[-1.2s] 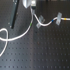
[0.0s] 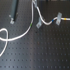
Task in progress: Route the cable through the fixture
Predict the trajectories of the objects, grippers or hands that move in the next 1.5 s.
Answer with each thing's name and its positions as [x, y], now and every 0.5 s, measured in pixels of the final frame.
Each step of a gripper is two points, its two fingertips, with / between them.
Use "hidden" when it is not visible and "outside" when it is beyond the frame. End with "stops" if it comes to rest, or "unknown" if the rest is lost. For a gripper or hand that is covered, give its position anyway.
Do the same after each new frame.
robot gripper: [36, 8]/[36, 6] [42, 7]/[42, 6] [39, 9]/[40, 7] [38, 10]/[38, 8]

